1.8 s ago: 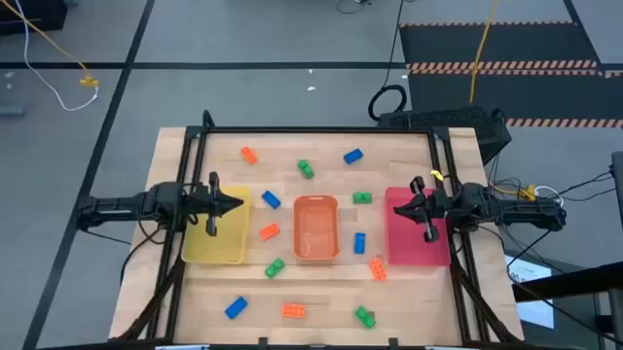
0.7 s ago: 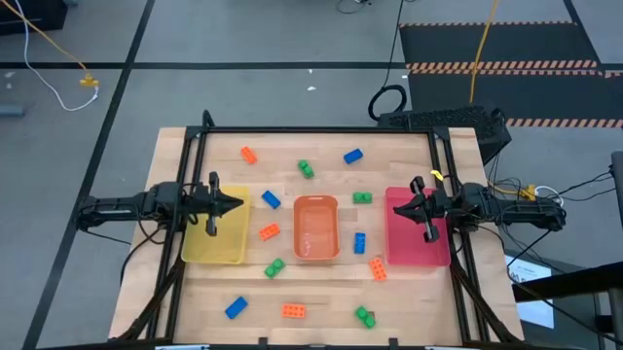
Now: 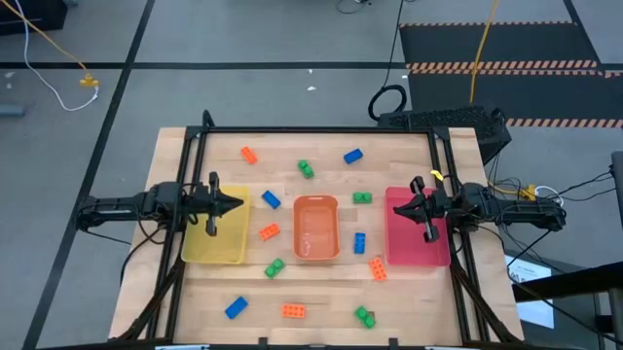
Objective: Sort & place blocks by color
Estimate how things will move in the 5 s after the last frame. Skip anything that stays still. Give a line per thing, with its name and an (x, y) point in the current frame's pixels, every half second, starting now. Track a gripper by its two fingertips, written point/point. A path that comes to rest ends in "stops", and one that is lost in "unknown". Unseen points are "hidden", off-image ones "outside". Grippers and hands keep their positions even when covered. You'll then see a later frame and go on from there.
robot's left gripper: (244, 202)/(244, 204) (244, 202)/(244, 204) (244, 201)/(244, 202) (244, 201)/(244, 202) (243, 187)/(245, 198) (251, 173)/(258, 195) (261, 180)/(266, 199) stops
robot's right gripper: (394, 214)/(394, 214) (394, 214)/(394, 214) (394, 213)/(394, 213) (394, 204)/(394, 202) (389, 190)/(392, 172) (361, 174)/(366, 156) (363, 193)/(363, 177) (362, 202)/(363, 187) (360, 203)/(360, 188) (360, 203)/(360, 194) (359, 196)/(358, 191)

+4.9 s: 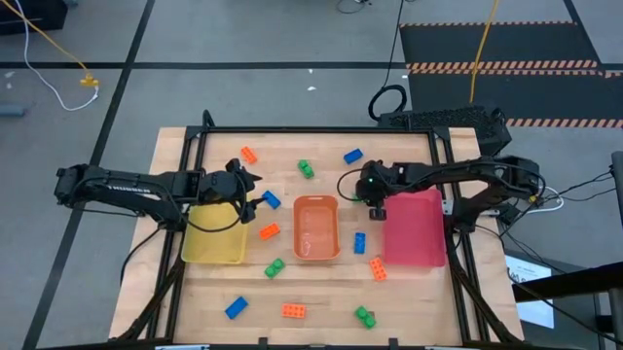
green block: (362, 197) (344, 195) (329, 195) (324, 208) stops
robot's left gripper: (263, 179)/(269, 198) (263, 179)/(268, 198) (262, 180)/(269, 197) (259, 183)/(267, 200) (260, 190)/(266, 207) (262, 201)/(268, 218) (263, 208)/(268, 226) (262, 209)/(267, 227) (266, 221)/(270, 239) (265, 221)/(270, 239) (269, 222)/(272, 234)
robot's right gripper: (359, 199)/(359, 193) (352, 194)/(352, 188) (329, 204)/(328, 198) (324, 213)/(323, 207) (324, 216)/(323, 205) (336, 204)/(335, 187) (364, 221)/(363, 205) stops

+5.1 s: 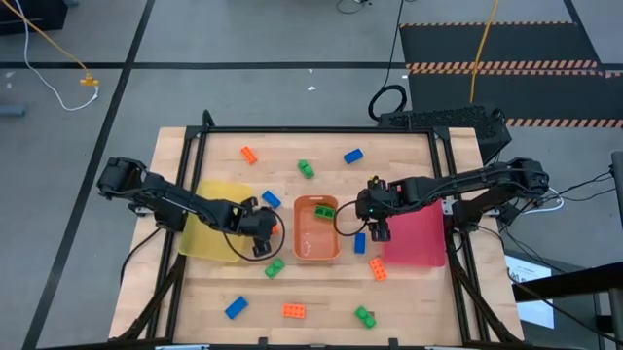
orange block: (270, 231) (273, 231) hidden hidden hidden hidden (252, 197) hidden hidden (229, 201) (229, 201)
robot's left gripper: (269, 225)/(272, 234) (275, 226)/(276, 234) (275, 225)/(276, 232) (267, 220)/(270, 235) (269, 223)/(271, 240) (268, 211)/(270, 220) (226, 193)/(231, 201) (220, 193)/(233, 211) (219, 187)/(233, 207) (228, 148)/(246, 163) (242, 125)/(250, 138)
robot's right gripper: (364, 223)/(363, 207) (364, 223)/(363, 207) (364, 223)/(363, 207) (363, 223)/(362, 207) (362, 223)/(361, 207) (362, 223)/(361, 207) (362, 223)/(361, 207) (362, 223)/(361, 207) (362, 223)/(361, 207) (354, 220)/(352, 204) (354, 217)/(352, 201)

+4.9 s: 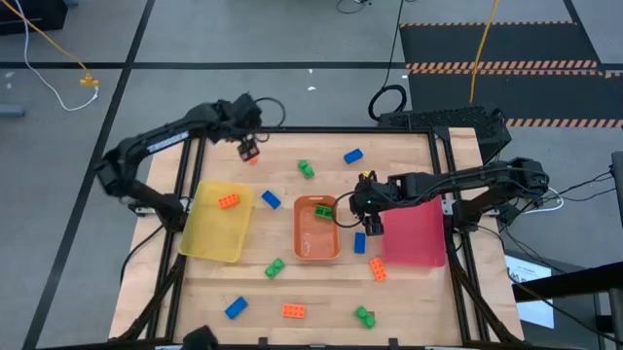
orange block: (248, 155) (247, 155) (246, 156) (244, 157) hidden hidden hidden hidden (219, 242) stops
robot's left gripper: (241, 125)/(250, 140) (238, 132)/(237, 144) (247, 141)/(236, 154) (250, 150)/(240, 160) (242, 150)/(239, 153) (235, 137)/(233, 143) (225, 185)/(225, 191) (215, 198)/(217, 210) (254, 202)/(254, 217) (251, 206)/(250, 218) (249, 201)/(249, 212)

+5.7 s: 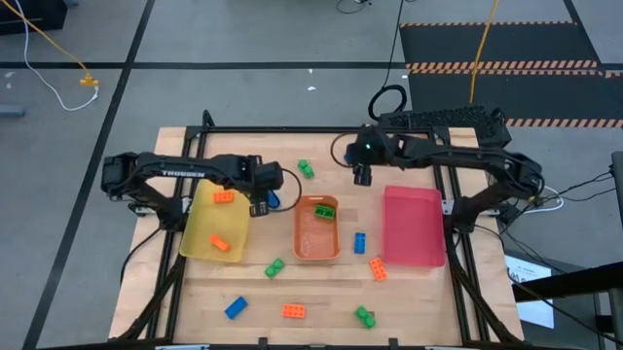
blue block: (352, 156) (352, 156) (352, 156) (352, 156) (353, 156) (357, 161) (362, 171) (380, 184) (393, 195) (396, 204) (399, 213)
robot's left gripper: (263, 184)/(265, 193) (249, 179)/(250, 187) (265, 169)/(267, 177) (287, 160)/(289, 168) (298, 162)/(299, 170) (299, 161)/(300, 168) (303, 152)/(304, 160) (300, 147)/(301, 155) (294, 153)/(295, 161) (288, 168)/(288, 177) (289, 183)/(289, 192)
robot's right gripper: (346, 162)/(348, 146) (350, 163)/(351, 149) (350, 160)/(350, 146) (352, 162)/(351, 148) (354, 164)/(354, 151) (360, 169)/(360, 159) (363, 175)/(363, 169) (384, 179)/(385, 172) (402, 208)/(404, 201) (407, 218)/(409, 211) (406, 217)/(410, 205)

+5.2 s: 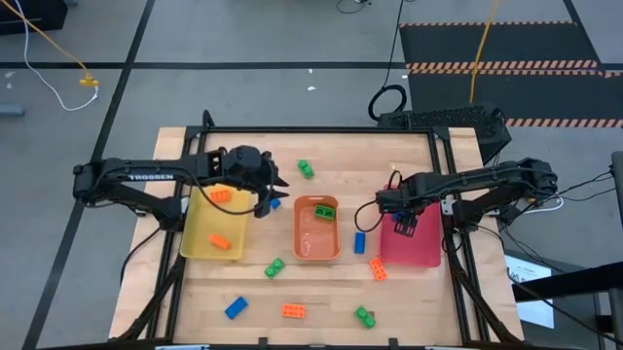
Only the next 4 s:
robot's left gripper: (289, 187)/(289, 196) (289, 188)/(290, 197) (290, 190)/(290, 199) (289, 196)/(289, 205) (287, 201)/(287, 210) stops
robot's right gripper: (405, 216)/(410, 202) (365, 224)/(363, 208) (363, 238)/(357, 223) (366, 247)/(357, 234) (364, 247)/(352, 236) (366, 248)/(354, 237) (363, 249)/(353, 239) (359, 250)/(354, 245) (364, 239)/(360, 232)

